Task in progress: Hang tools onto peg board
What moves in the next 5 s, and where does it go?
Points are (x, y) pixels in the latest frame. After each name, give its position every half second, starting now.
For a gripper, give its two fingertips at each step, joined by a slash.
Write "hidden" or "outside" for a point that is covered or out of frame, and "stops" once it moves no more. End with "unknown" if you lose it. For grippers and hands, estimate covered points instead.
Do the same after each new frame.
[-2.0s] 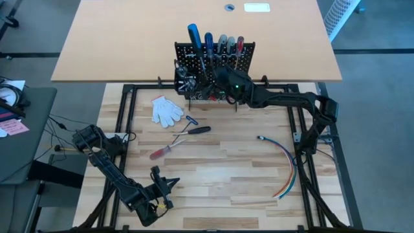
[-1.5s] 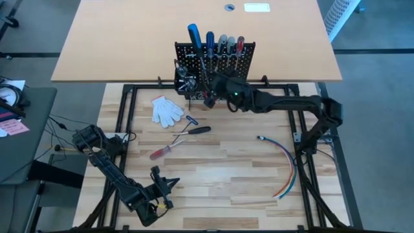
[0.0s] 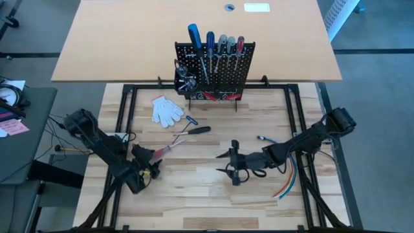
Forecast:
red-handled screwdriver: (165, 150) (167, 154) (174, 170) (177, 173) (178, 168) (180, 143) (185, 91) (188, 50) (181, 49) (183, 44) (187, 44)
robot's left gripper: (155, 152)/(162, 160) (159, 157)/(162, 163) (163, 174)/(164, 179) (165, 174)/(166, 179) (165, 167)/(167, 175) (158, 158)/(163, 171) (164, 161)/(168, 174) stops
robot's right gripper: (216, 169)/(216, 158) (213, 169)/(212, 158) (200, 168)/(199, 158) (197, 176)/(195, 169) (196, 170)/(196, 169) (196, 153)/(196, 152) (194, 98)/(194, 98) (194, 74)/(194, 73) (188, 73)/(188, 73) (188, 68)/(188, 67) (191, 67)/(191, 66)

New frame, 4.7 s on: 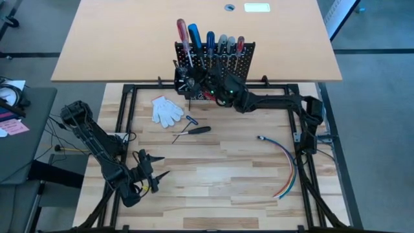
red-handled screwdriver: (185, 41) (188, 46) (190, 49) stops
black-handled screwdriver: (194, 131) (194, 131) (194, 131) (194, 131) (194, 131) (194, 131) (194, 131) (193, 132) (192, 135) (190, 137) (191, 139)
robot's left gripper: (165, 159)/(169, 172) (165, 159)/(169, 172) (165, 159)/(169, 172) (165, 159)/(169, 172) (165, 159)/(169, 172) (169, 156)/(173, 168) (177, 133)/(180, 144) (177, 127)/(180, 137) (181, 136)/(181, 137) (178, 140)/(178, 140) (188, 147)/(188, 148)
robot's right gripper: (190, 66)/(190, 66) (190, 68)/(191, 68) (188, 73)/(193, 69) (193, 77)/(200, 70) (197, 101)/(202, 89) (208, 157)/(208, 146) (209, 142)/(212, 134) (207, 149)/(209, 139) (207, 149)/(209, 139) (211, 146)/(214, 137) (205, 146)/(207, 137)

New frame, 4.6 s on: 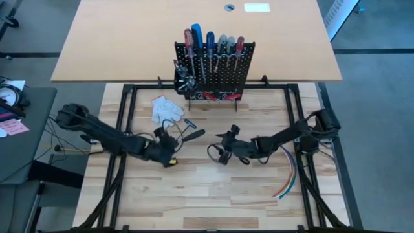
black-handled screwdriver: (190, 137) (192, 140) (194, 142) (199, 130) (204, 103) (201, 93) (199, 93) (200, 90) (199, 90) (193, 93) (187, 100)
robot's left gripper: (179, 141)/(179, 142) (189, 148)/(189, 148) (190, 148)/(190, 149) (186, 146)/(187, 149) (177, 144)/(180, 149) stops
robot's right gripper: (212, 145)/(216, 136) (205, 146)/(206, 136) (201, 142)/(202, 137) (200, 125)/(203, 120) (204, 94)/(207, 90) (203, 92)/(206, 88) (201, 91)/(205, 87) (205, 89)/(208, 86) (203, 87)/(208, 82) (203, 87)/(206, 83) (209, 113)/(210, 111)

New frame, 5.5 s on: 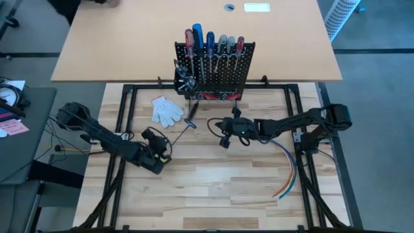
black-handled screwdriver: (195, 109) (195, 109) (195, 109) (195, 109) (195, 109) (198, 99) (203, 88) (204, 87) (205, 88) stops
robot's left gripper: (169, 138)/(170, 140) (171, 128)/(172, 131) (172, 134)/(174, 138) stops
robot's right gripper: (214, 125)/(215, 124) (215, 134)/(215, 133) (216, 125)/(221, 118) (197, 128)/(200, 118) (188, 120)/(190, 112) (192, 104)/(195, 100) (196, 94)/(199, 89) (197, 93)/(199, 89) (197, 91)/(203, 83) (198, 103)/(202, 96) (204, 155)/(205, 149)

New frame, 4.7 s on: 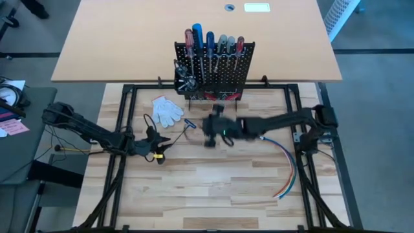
blue T-handle hex key: (184, 131) (184, 131) (186, 131) (188, 140) (189, 150) (192, 154) (192, 154) (193, 154) (193, 154) (191, 157) (191, 157)
robot's left gripper: (172, 139)/(174, 144) (174, 132)/(178, 136) (184, 137)/(185, 138) (186, 144)/(186, 144) (187, 151)/(187, 151) (191, 150)/(191, 150) (191, 153)/(191, 154) (197, 151)/(198, 156) (197, 155)/(197, 155) stops
robot's right gripper: (199, 123)/(200, 116) (207, 169)/(207, 163) (206, 164)/(206, 158) (210, 160)/(211, 154) (209, 159)/(211, 153) (210, 154)/(212, 147) (210, 155)/(212, 146) (210, 155)/(212, 147) (211, 159)/(212, 150) (210, 160)/(212, 151) (199, 161)/(201, 153)

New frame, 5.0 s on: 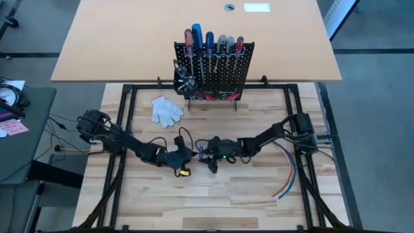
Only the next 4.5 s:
robot's left gripper: (198, 154)/(198, 154) (198, 154)/(198, 154) (199, 159)/(199, 159) (199, 160)/(199, 160) (198, 159)/(198, 159) (194, 164)/(194, 164) (196, 158)/(196, 158) (191, 150)/(191, 150) (193, 150)/(193, 157) (194, 151)/(193, 157)

